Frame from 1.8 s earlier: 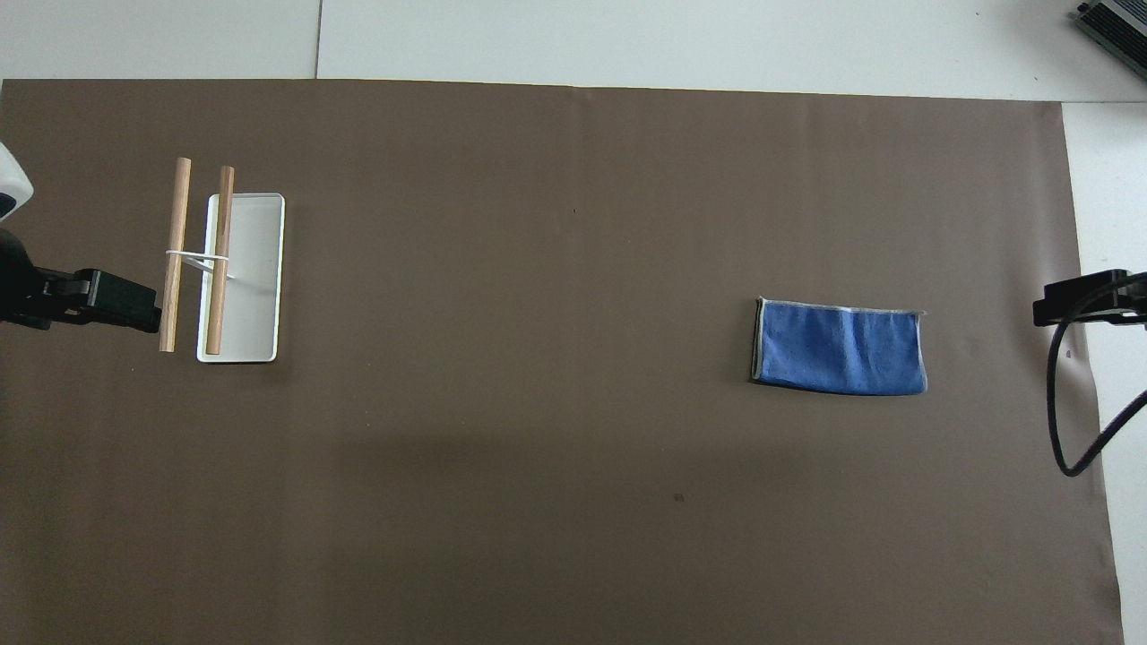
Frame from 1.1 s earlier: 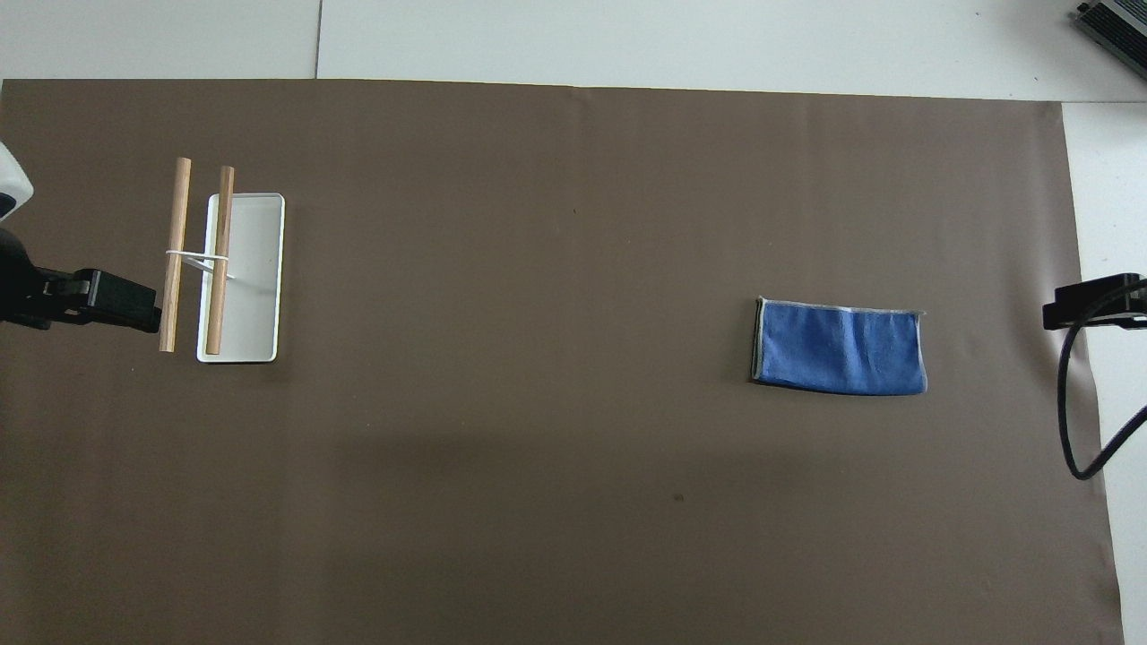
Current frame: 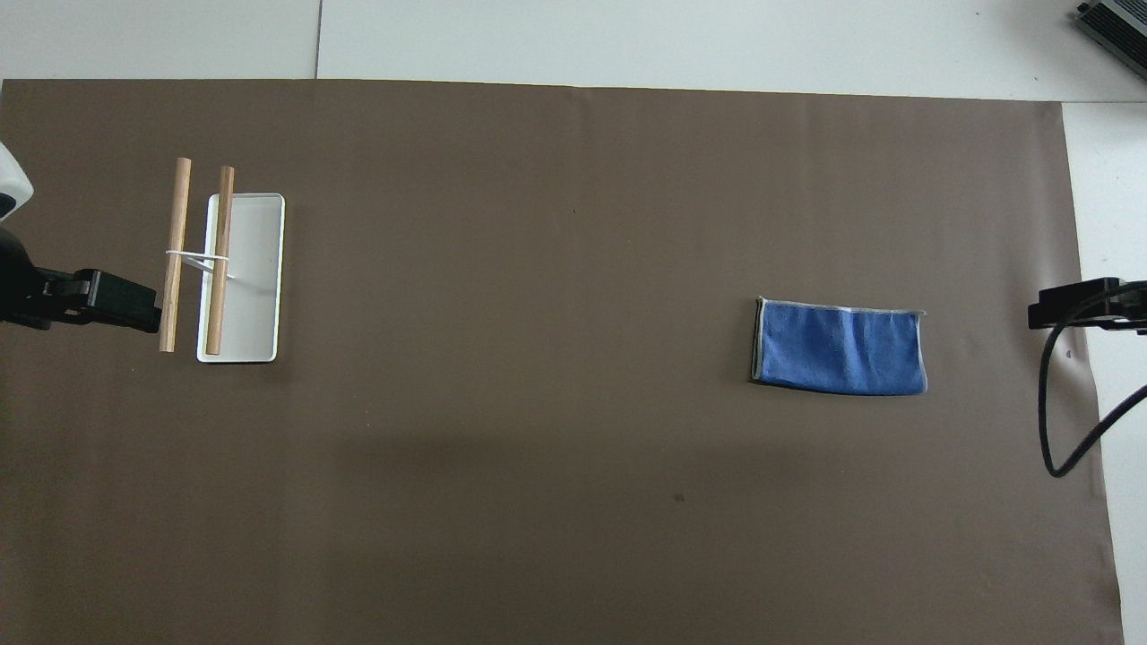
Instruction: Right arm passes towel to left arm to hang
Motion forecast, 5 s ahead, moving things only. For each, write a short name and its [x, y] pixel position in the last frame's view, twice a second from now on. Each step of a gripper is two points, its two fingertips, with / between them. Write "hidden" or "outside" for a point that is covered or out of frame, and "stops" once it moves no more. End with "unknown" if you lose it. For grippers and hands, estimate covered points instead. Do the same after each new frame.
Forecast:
blue towel: [839, 348] [839, 348] [839, 348] [839, 348] [837, 348] [820, 334] [784, 284] [691, 256] [596, 246] [564, 244] [553, 247]
robot's left gripper: [153, 316]/[51, 313] [153, 316]/[51, 313] [153, 316]/[51, 313] [153, 316]/[51, 313] [153, 316]/[51, 313] [153, 316]/[51, 313] [153, 316]/[51, 313] [153, 316]/[51, 313] [153, 316]/[51, 313] [191, 298]/[94, 304] [341, 270]/[266, 315]
robot's right gripper: [1137, 323]/[1036, 317] [1010, 296]/[929, 293] [898, 303]/[835, 304] [868, 319]/[809, 316] [851, 322]/[817, 321] [827, 306]/[824, 306] [811, 250]/[808, 249] [709, 219]/[707, 218] [617, 208]/[615, 206] [595, 200]/[594, 197] [578, 207]/[578, 204]

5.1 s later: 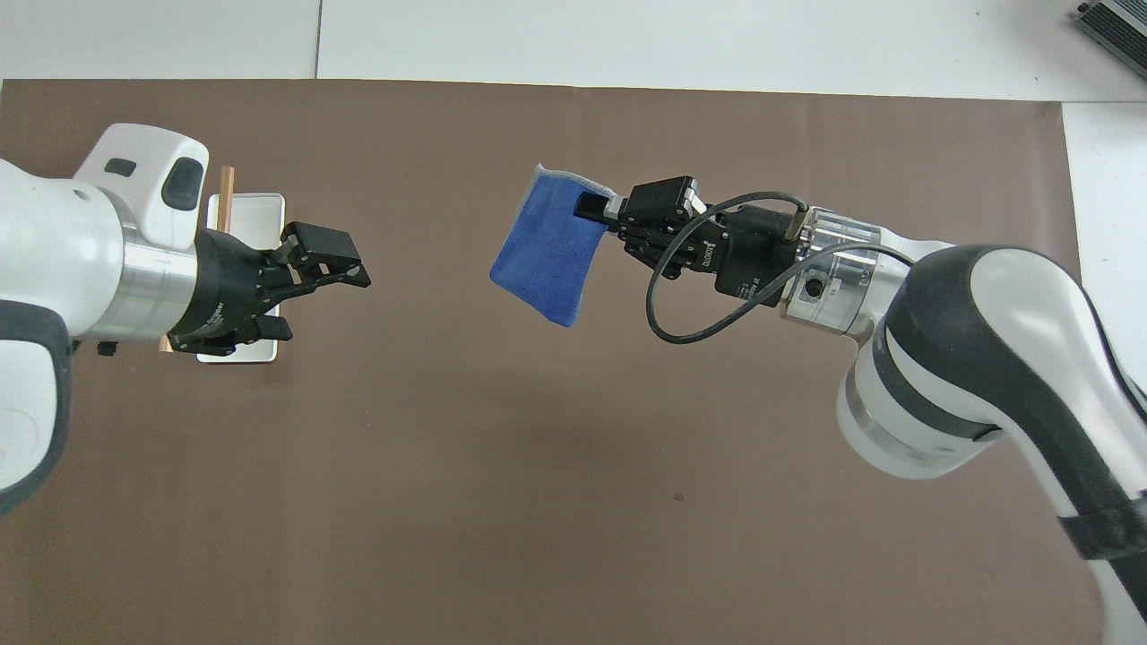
blue towel: [552, 247] [553, 247] [554, 247] [558, 247] [555, 245] [523, 245] [431, 220] [371, 213] [280, 208] [212, 208] [192, 213]
robot's left gripper: [359, 273]/[287, 321] [449, 262]/[415, 344] [509, 254]/[503, 341] [526, 238]/[527, 300] [518, 250]/[518, 252] [478, 208]/[478, 210] [432, 175]/[432, 177] [327, 146]/[327, 148] [223, 145]/[224, 147] [115, 160]/[116, 162] [82, 196]/[83, 197]
robot's right gripper: [578, 206]/[578, 204] [581, 205]/[581, 203] [581, 207]/[581, 204] [582, 206]/[582, 203] [574, 209]/[573, 206] [590, 207]/[586, 194] [704, 214]/[668, 181] [795, 240]/[729, 224] [876, 267]/[794, 250] [1021, 281]/[929, 259] [1130, 295]/[1030, 276]

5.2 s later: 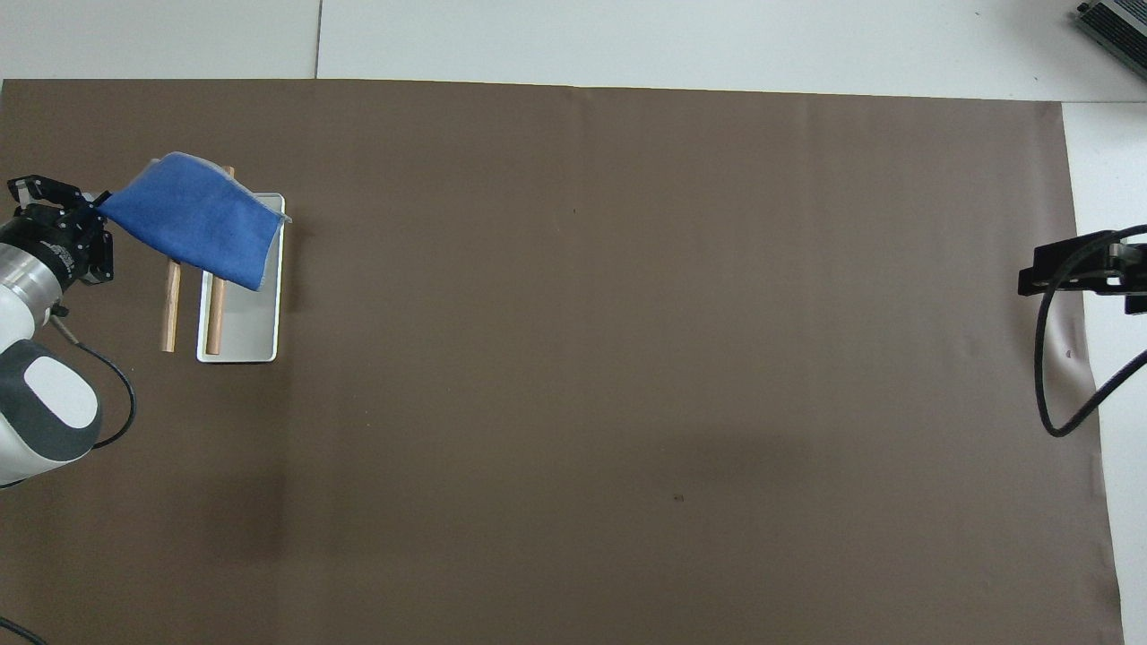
blue towel: [197, 217] [215, 218] [208, 211] [201, 220] [197, 226] [210, 231] stops
robot's left gripper: [100, 192]/[101, 194] [157, 175]/[159, 176] [123, 169]/[125, 170] [107, 190]/[109, 191] [104, 221]/[106, 222] [69, 224]/[111, 259] [48, 187]/[100, 253] [123, 125]/[131, 204] [274, 164]/[201, 206] [222, 220]/[116, 214] [185, 291]/[75, 277]
robot's right gripper: [1127, 301]/[1028, 282] [1127, 303]/[1027, 288] [1124, 303]/[1024, 289] [1123, 304]/[1023, 292] [1121, 306]/[1022, 296] [1129, 314]/[1031, 304] [1129, 315]/[1031, 305] [1132, 315]/[1033, 305] stops

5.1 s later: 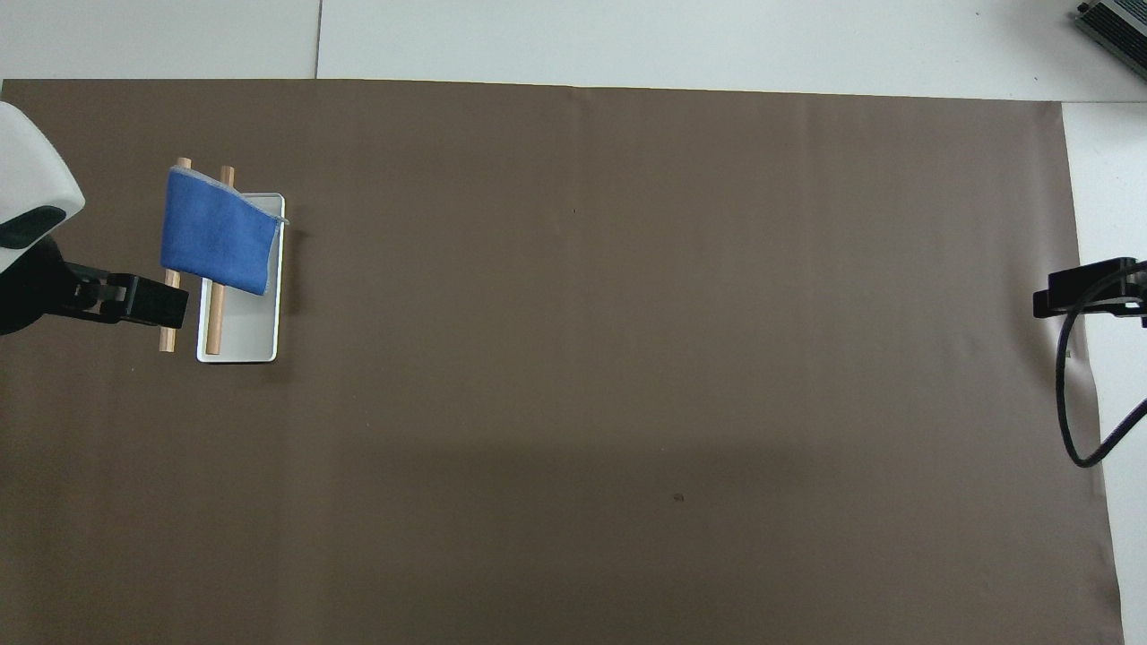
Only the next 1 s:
robot's left gripper: [178, 308]/[66, 294] [173, 308]/[62, 293] [151, 301]/[42, 292]

